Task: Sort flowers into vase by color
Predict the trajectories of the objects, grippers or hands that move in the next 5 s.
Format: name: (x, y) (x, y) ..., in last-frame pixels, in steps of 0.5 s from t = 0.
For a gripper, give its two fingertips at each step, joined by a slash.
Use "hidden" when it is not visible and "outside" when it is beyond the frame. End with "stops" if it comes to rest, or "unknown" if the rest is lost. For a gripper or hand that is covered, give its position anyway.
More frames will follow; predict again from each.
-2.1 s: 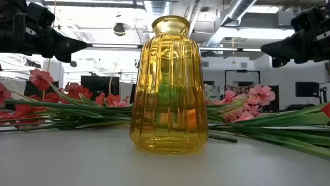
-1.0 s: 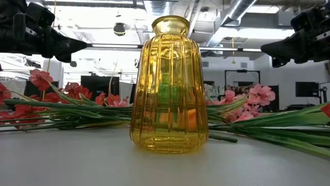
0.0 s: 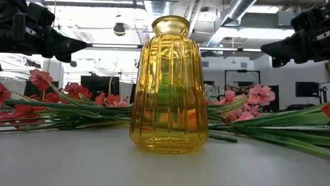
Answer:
pink flower stem: (199, 107) (199, 107) (199, 107) (199, 107) (199, 107) (199, 107) (199, 107) (198, 107) (198, 107) (197, 107) (188, 73)
robot's left gripper: (86, 47)/(86, 47) (88, 39)/(88, 39) (91, 39)/(89, 35) (114, 33)/(112, 25) (139, 38)/(135, 31) (118, 69)/(112, 58) (72, 90)/(63, 72) (68, 104)/(61, 89) (74, 104)/(70, 91) (72, 130)/(67, 120) (70, 118)/(70, 118)

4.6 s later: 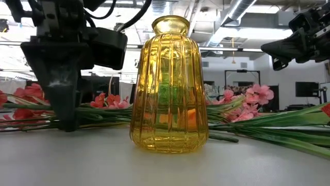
pink flower stem: (197, 107) (186, 64) (175, 21) hidden hidden (186, 18) stops
robot's left gripper: (71, 128)/(68, 120) (72, 108)/(72, 107) (129, 35)/(129, 35) (167, 29)/(167, 29) (175, 54)/(175, 54) (176, 67)/(176, 67) stops
robot's right gripper: (262, 50)/(261, 51) (262, 50)/(261, 51) (262, 42)/(261, 43) (257, 35)/(256, 36) (254, 33)/(254, 34) (245, 43)/(245, 44) (233, 42)/(234, 44) (205, 34)/(210, 40) (179, 35)/(186, 40) (176, 34)/(180, 37) (179, 40)/(179, 40)

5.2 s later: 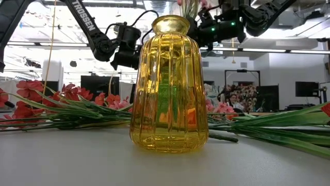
pink flower stem: (187, 20) (186, 20) (186, 24) (185, 31) (186, 40) (188, 49) (191, 57) (191, 59) stops
robot's left gripper: (174, 70)/(176, 69) (173, 70)/(175, 69) (165, 72)/(167, 71) (154, 61)/(156, 59) (154, 60)/(155, 59) (153, 61)/(155, 60) (153, 62)/(154, 61) stops
robot's right gripper: (179, 41)/(179, 41) (178, 40)/(178, 40) (177, 42)/(178, 42) (172, 54)/(172, 54) (172, 57)/(175, 59) (180, 70)/(186, 72) (192, 89)/(197, 89) (205, 95)/(208, 95) (197, 94)/(197, 93) (189, 109)/(190, 107) (190, 115)/(191, 113)

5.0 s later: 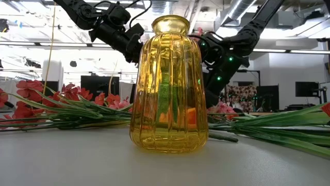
robot's left gripper: (152, 64)/(153, 62) (152, 64)/(153, 63) (152, 64)/(153, 63) (150, 54)/(152, 53) (137, 21)/(138, 19) outside outside outside outside outside outside
robot's right gripper: (190, 115)/(191, 113) (190, 115)/(191, 114) (191, 114)/(191, 114) (190, 81)/(190, 81) (195, 29)/(195, 29) outside outside outside outside outside outside

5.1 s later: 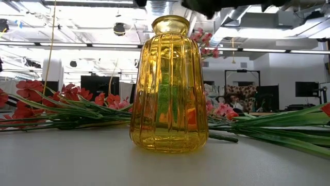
flower with light green stem: hidden hidden (162, 3) (157, 7) (160, 15) (169, 35) (171, 39) stops
red flower stem: (87, 110) (87, 110) (87, 110) (87, 110) (87, 110) (87, 110) (87, 110) (86, 110) (84, 111) (79, 107) (81, 87)
robot's left gripper: outside outside outside outside outside outside (107, 46)/(93, 37) (106, 87)/(91, 87) (96, 120)/(82, 123) (89, 113)/(87, 113) (90, 90)/(90, 90)
robot's right gripper: outside/(183, 4) (190, 11)/(189, 17) (190, 15)/(189, 21) stops

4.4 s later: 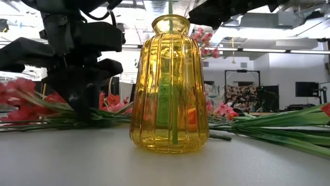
red flower stem: (78, 111) (81, 91) (84, 70) (95, 48) (119, 24) (131, 20) (142, 20) (153, 13) (163, 6) (170, 3) (176, 1)
robot's left gripper: (92, 116)/(87, 117) (90, 95)/(90, 95) (90, 74)/(90, 74) (107, 46)/(107, 46) (126, 19)/(125, 20) (135, 22)/(135, 22) (149, 20)/(149, 21) (150, 8)/(150, 8) outside outside outside
robot's right gripper: (190, 15)/(189, 22) (190, 15)/(189, 21) (190, 15)/(189, 22) (189, 17)/(190, 27) (191, 11)/(190, 23) outside/(189, 11) (193, 3)/(190, 15) (192, 0)/(189, 13) outside/(189, 8) outside/(190, 1) outside

